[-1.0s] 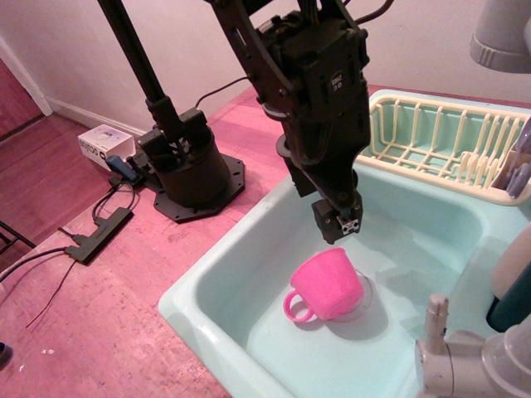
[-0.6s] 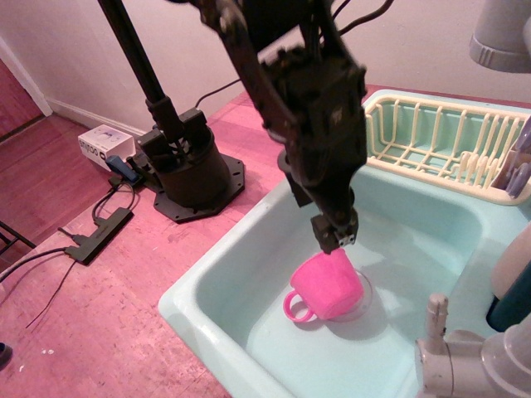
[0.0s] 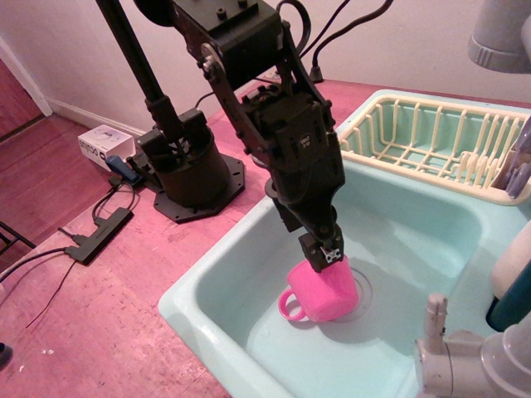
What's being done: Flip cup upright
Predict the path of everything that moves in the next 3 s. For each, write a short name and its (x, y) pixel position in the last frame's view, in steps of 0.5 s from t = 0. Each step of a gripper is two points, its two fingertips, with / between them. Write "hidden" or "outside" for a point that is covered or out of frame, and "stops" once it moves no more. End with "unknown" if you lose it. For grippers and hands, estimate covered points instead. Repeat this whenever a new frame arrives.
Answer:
pink cup: (321, 289) (312, 268) (313, 262) (314, 260) (320, 259) (349, 281) (349, 285)
black robot gripper: (295, 228)/(322, 268) (282, 265)/(308, 307) (272, 291)/(295, 335) (270, 283)/(292, 329) (291, 248)/(318, 292) (354, 163)/(387, 196) (341, 182)/(373, 216)

